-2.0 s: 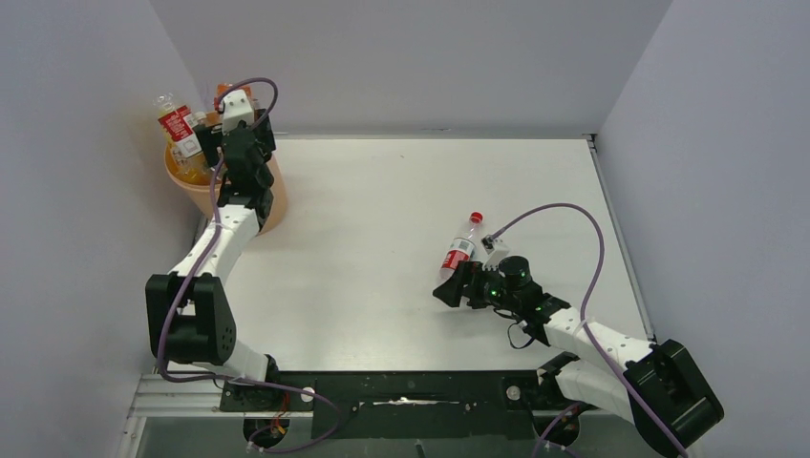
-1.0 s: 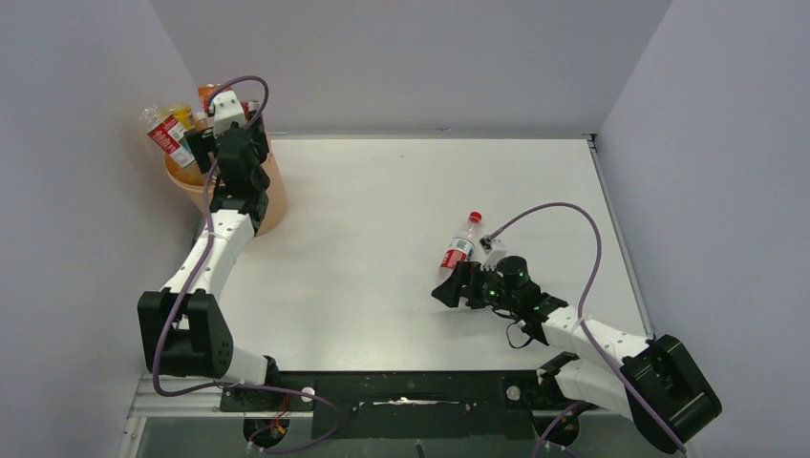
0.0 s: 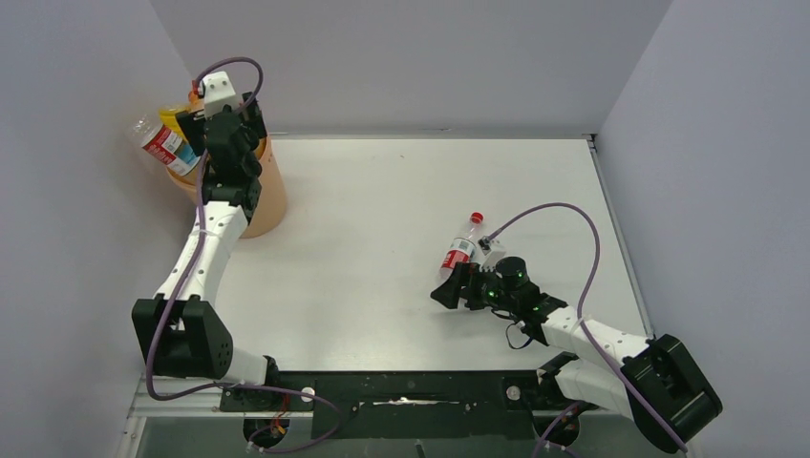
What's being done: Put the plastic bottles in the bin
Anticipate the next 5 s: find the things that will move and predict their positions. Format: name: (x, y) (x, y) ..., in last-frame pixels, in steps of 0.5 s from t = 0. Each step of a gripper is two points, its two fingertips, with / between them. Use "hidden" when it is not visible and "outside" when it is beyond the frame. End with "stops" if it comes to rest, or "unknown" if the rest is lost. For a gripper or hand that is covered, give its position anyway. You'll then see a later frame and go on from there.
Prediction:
clear bottle with red cap and red label: (462, 252) (462, 252) (462, 253) (462, 254) (451, 248) (448, 247) (449, 248) (451, 251) (449, 263) (439, 275) (432, 284)
robot's left gripper: (198, 124)/(240, 112) (226, 99)/(270, 89) (309, 155)/(349, 154) (350, 178)/(387, 181) (360, 184)/(395, 187) (366, 196)/(400, 199) (402, 225)/(436, 232) (418, 269)/(451, 277) (425, 269)/(457, 277) (415, 261)/(448, 266) (405, 259)/(438, 260)
robot's right gripper: (432, 294)/(457, 292) (436, 280)/(465, 278) (465, 247)/(498, 250) (472, 268)/(493, 270) (447, 285)/(466, 285) (456, 218)/(484, 219) (470, 197)/(495, 202) (466, 222)/(491, 226) (464, 252)/(488, 254) (452, 272)/(477, 271) (456, 276)/(478, 277)

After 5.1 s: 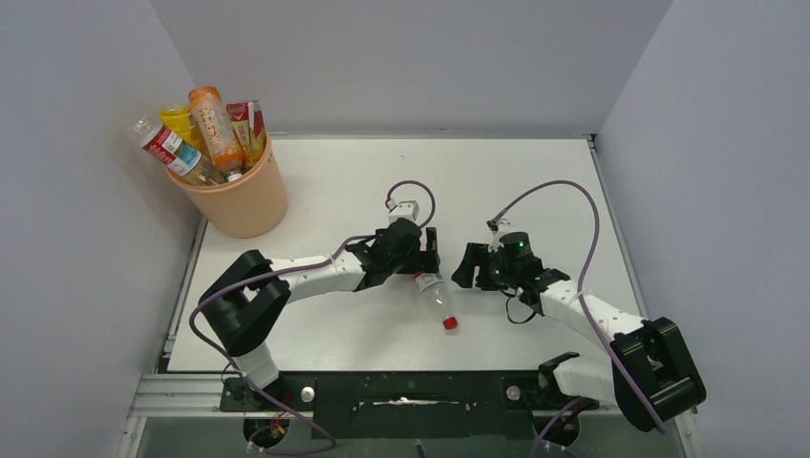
clear bottle with red cap and red label: (430, 286) (432, 286) (432, 282) (421, 268) (375, 203) (312, 140) (268, 127) hidden hidden hidden hidden
robot's left gripper: (405, 259)/(438, 260) (407, 257)/(441, 257) (417, 253)/(439, 253) (410, 249)/(432, 250) (381, 188)/(404, 189) (270, 94)/(299, 90) (216, 74)/(250, 72) (174, 80)/(208, 75) (192, 103)/(223, 99) (193, 112)/(224, 107) (193, 115)/(226, 109)
robot's right gripper: (453, 277)/(475, 278) (438, 293)/(459, 291) (433, 302)/(454, 299) (436, 299)/(457, 295) (439, 294)/(462, 290) (435, 295)/(458, 291) (430, 294)/(452, 290) (429, 297)/(451, 293) stops

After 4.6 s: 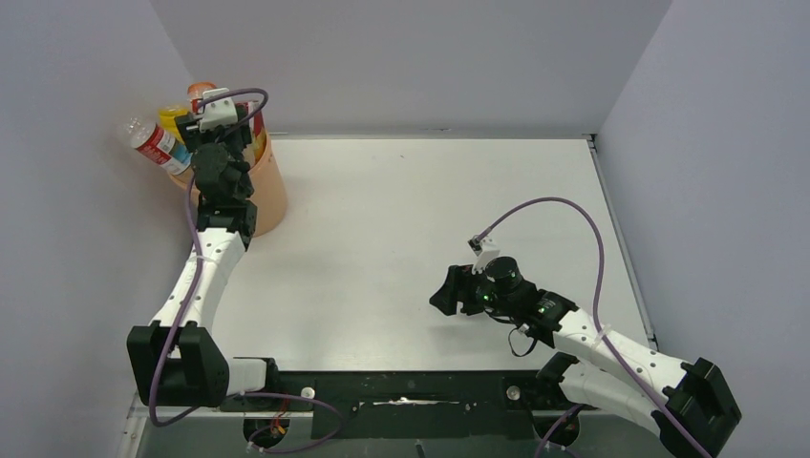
clear bottle with red cap and red label: hidden hidden hidden hidden (235, 130) (243, 129) (252, 128) stops
robot's left gripper: (193, 113)/(224, 107) (192, 116)/(227, 109) (190, 119)/(231, 111) (185, 119)/(227, 109) (185, 123)/(229, 112) (168, 117)/(216, 102) (162, 113)/(211, 98) (183, 107)/(232, 97) (265, 188)/(300, 183) (317, 238)/(350, 235) (294, 242)/(329, 237)
robot's right gripper: (431, 300)/(452, 296) (432, 301)/(453, 297) (432, 302)/(454, 298) (431, 302)/(454, 298) (431, 302)/(454, 298) (428, 302)/(455, 297) (427, 304)/(456, 299) (428, 303)/(457, 299) (438, 279)/(470, 276) (486, 247)/(521, 255) (524, 245)/(560, 258)

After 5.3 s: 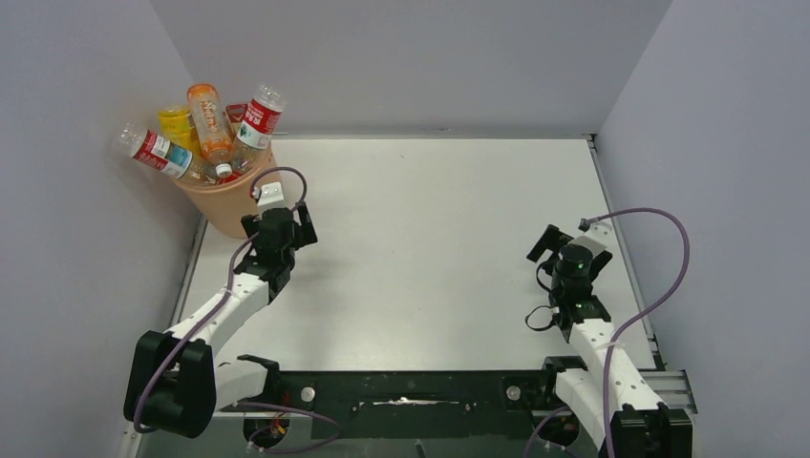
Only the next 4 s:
robot's left gripper: (270, 232)/(304, 224) (258, 238)/(293, 231) (265, 239)/(299, 236) (259, 236)/(293, 232) stops
robot's right gripper: (541, 242)/(577, 259) (557, 239)/(591, 258) (564, 242)/(596, 263) (570, 236)/(603, 258) (570, 239)/(604, 259) (552, 233)/(589, 245) stops

